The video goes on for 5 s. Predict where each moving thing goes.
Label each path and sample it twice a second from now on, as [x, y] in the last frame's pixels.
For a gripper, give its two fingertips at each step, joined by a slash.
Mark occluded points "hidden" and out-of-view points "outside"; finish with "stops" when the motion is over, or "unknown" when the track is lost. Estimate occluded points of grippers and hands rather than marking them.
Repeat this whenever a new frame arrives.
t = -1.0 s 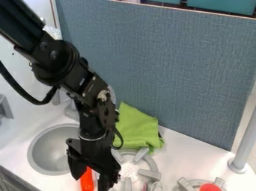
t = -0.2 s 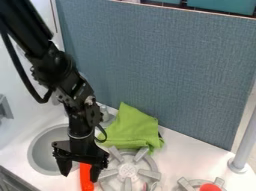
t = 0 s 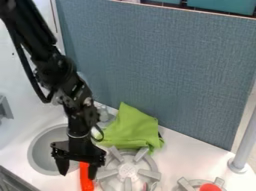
red-orange toy sausage: [86, 174] [86, 174] [87, 174] [86, 172] [85, 170] [97, 160] [117, 161] [120, 170] [122, 179] [120, 178] [119, 177]
black robot gripper: [64, 175]/[92, 179] [59, 172]/[85, 172] [64, 171]/[89, 168] [70, 169]/[91, 169] [75, 166]/[93, 169] [91, 156]/[108, 161] [111, 156]/[128, 161] [114, 165]/[130, 172] [117, 173]/[132, 182] [113, 170]/[131, 181] [109, 167]/[131, 179]

